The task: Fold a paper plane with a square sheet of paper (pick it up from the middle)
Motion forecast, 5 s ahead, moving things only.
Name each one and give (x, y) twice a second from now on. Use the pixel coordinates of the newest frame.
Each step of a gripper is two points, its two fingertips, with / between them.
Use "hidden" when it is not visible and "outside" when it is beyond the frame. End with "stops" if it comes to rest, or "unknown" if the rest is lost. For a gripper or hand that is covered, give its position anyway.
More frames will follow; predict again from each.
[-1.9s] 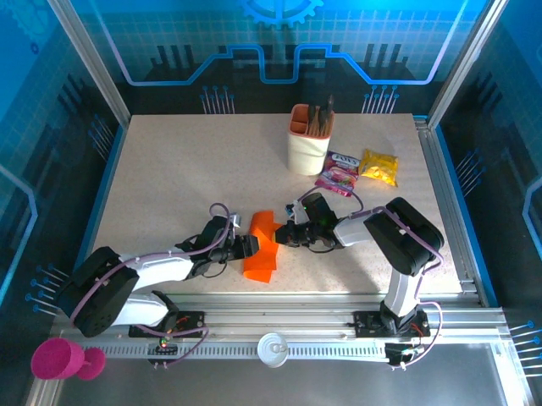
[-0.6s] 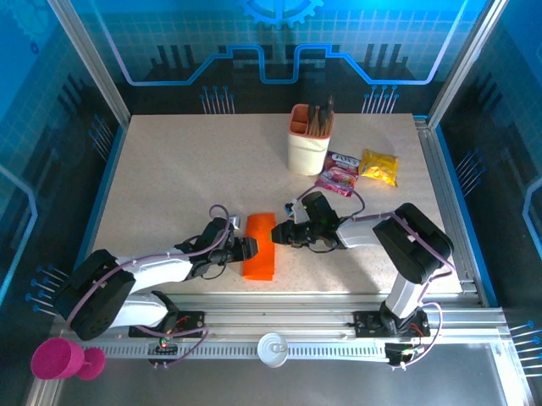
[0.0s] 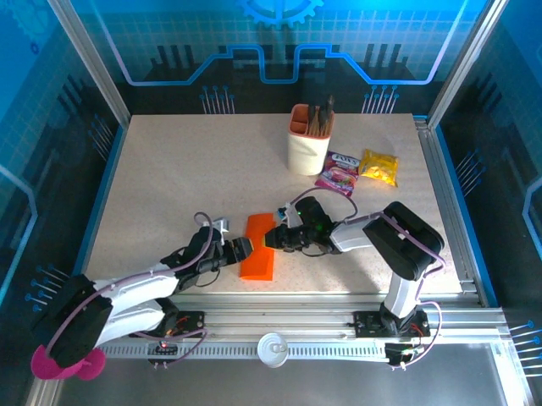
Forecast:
robot's right gripper: (263, 244)/(267, 245) (260, 250)/(262, 251) (256, 247)/(258, 248) (255, 242)/(258, 244) (252, 239)/(253, 240) (258, 233)/(261, 236) (269, 237)/(270, 238) (269, 239)/(269, 239) (264, 241)/(264, 241) stops

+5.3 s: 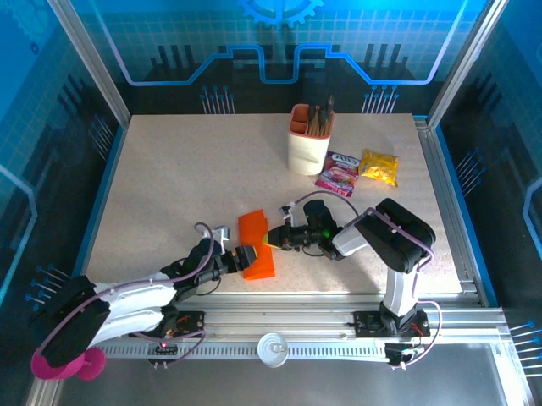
orange paper sheet: (256, 244) (255, 247) (254, 249) (253, 250) (253, 249) (256, 246) (270, 239) (269, 241) stops
robot's left gripper: (238, 254)/(255, 251) (240, 253)/(256, 249) (240, 253)/(256, 249) (243, 249)/(260, 245) (232, 251)/(251, 246) (242, 252)/(255, 249) (260, 240)/(270, 237) (254, 244)/(268, 241) (249, 252)/(267, 252) (237, 252)/(257, 252) (237, 252)/(257, 251)
robot's right gripper: (263, 242)/(263, 242) (263, 245)/(263, 245) (263, 247)/(263, 247) (262, 249)/(262, 249) (262, 247)/(263, 248) (262, 240)/(266, 243) (283, 224)/(292, 226) (288, 233)/(298, 234) (285, 234)/(294, 235) (282, 238)/(287, 239) (278, 239)/(281, 239)

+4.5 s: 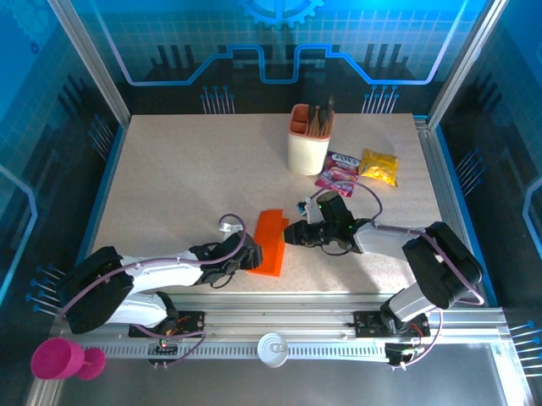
robot's left gripper: (237, 252)/(257, 252) (237, 252)/(257, 251) (237, 252)/(257, 251) (237, 252)/(257, 251) (237, 252)/(257, 251) (237, 249)/(257, 248) (259, 232)/(265, 232) (262, 235)/(267, 235) (255, 240)/(261, 239) (266, 219)/(267, 219) (258, 230)/(259, 230)
robot's right gripper: (282, 238)/(287, 239) (278, 239)/(281, 239) (276, 242)/(279, 242) stops

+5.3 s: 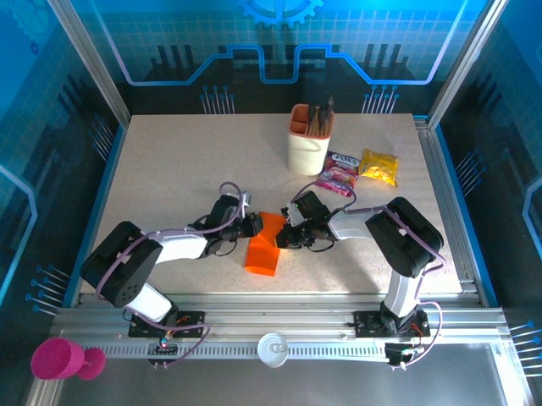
robot's left gripper: (260, 222)/(262, 222) (266, 212)/(267, 212) (260, 215)/(261, 215) (258, 210)/(260, 209) (262, 248)/(262, 248) (253, 265)/(254, 265) (254, 266)/(255, 266) (249, 217)/(250, 217) (257, 215)/(258, 215) (257, 219)/(257, 219) (257, 220)/(257, 220)
robot's right gripper: (277, 246)/(277, 246) (277, 246)/(277, 246) (276, 246)/(277, 246) (276, 246)/(277, 246) (276, 247)/(277, 247) (276, 247)/(277, 247) (274, 245)/(274, 245) (273, 241)/(273, 241) (273, 241)/(273, 241) (273, 241)/(273, 241) (271, 235)/(271, 235)

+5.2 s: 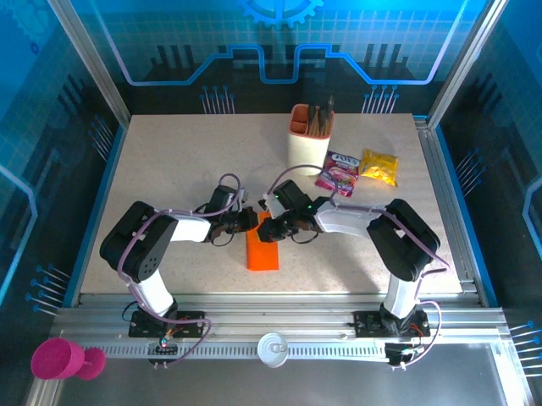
robot's left gripper: (257, 220)/(257, 220) (256, 220)/(257, 220) (256, 219)/(256, 219) (256, 220)/(256, 220) (260, 224)/(260, 224) (261, 221)/(261, 221) (261, 221)/(261, 221) (259, 217)/(259, 217) (257, 223)/(257, 223) (262, 236)/(262, 236) (260, 229)/(260, 229)
robot's right gripper: (259, 238)/(259, 238) (244, 242)/(244, 242) (247, 249)/(248, 249) (250, 252)/(250, 252) (254, 263)/(254, 263) (262, 283)/(262, 283) (250, 261)/(251, 261) (257, 263)/(257, 263) stops

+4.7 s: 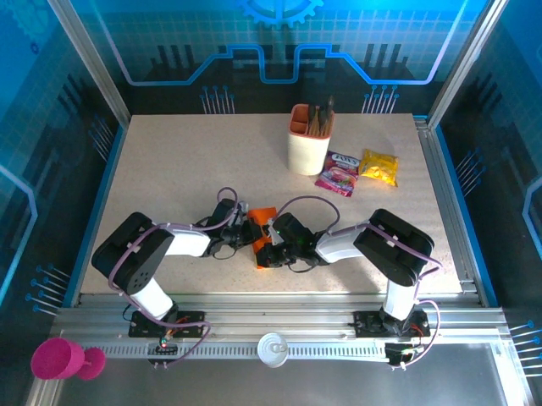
robot's left gripper: (261, 233)/(261, 233) (259, 226)/(259, 226) (251, 215)/(251, 215) (246, 196)/(246, 196) (250, 192)/(250, 192) (256, 214)/(256, 214) (257, 213)/(258, 213) (258, 213)/(258, 213) (259, 212)/(259, 212) (260, 211)/(260, 211) (260, 205)/(263, 204)
robot's right gripper: (258, 262)/(258, 262) (256, 259)/(256, 259) (256, 259)/(256, 259) (255, 257)/(256, 257) (255, 257)/(255, 257) (254, 258)/(254, 258) (259, 246)/(259, 246) (253, 240)/(253, 240) (254, 245)/(255, 245) (258, 264)/(258, 264) (295, 230)/(297, 231)

